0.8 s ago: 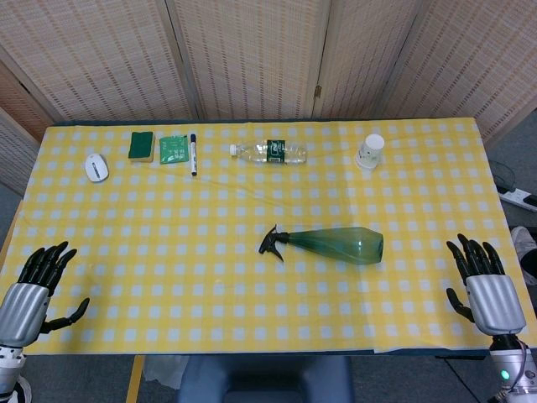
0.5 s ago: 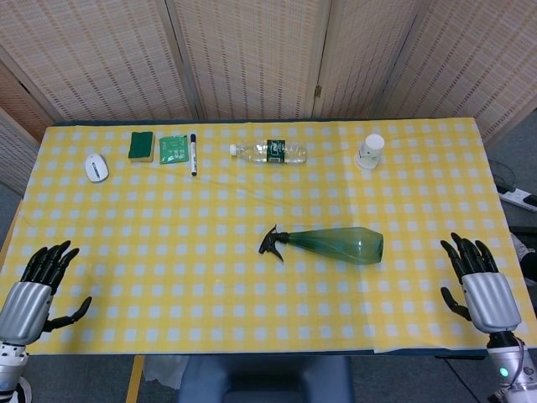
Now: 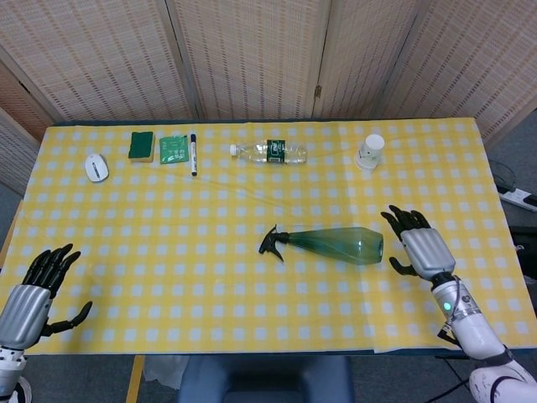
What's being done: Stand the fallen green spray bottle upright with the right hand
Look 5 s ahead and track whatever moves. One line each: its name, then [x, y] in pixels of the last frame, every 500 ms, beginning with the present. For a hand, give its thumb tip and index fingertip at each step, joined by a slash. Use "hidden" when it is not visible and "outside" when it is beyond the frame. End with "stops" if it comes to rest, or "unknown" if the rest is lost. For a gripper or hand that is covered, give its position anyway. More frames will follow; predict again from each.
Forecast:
green spray bottle: [331, 244] [331, 244] [331, 244] [331, 244] [323, 230] [324, 212] [341, 207] [355, 218] [353, 222] [362, 225] [362, 225]
left robot hand: [91, 302]/[81, 253] [80, 305]/[67, 253] [72, 308]/[61, 256] [68, 307]/[56, 256] [68, 308]/[56, 257] [71, 307]/[59, 257] [74, 306]/[62, 256] [74, 306]/[61, 255] [73, 307]/[60, 256] [76, 310]/[60, 256] [78, 313]/[60, 256]
right robot hand: [391, 258]/[382, 212] [324, 260]/[310, 219] [314, 259]/[302, 219] [311, 255]/[300, 217] [302, 238]/[295, 206] [310, 216]/[309, 188] [340, 207]/[346, 182] [359, 218]/[369, 200] [357, 224]/[373, 199] [361, 229]/[375, 198] [367, 235]/[391, 195]

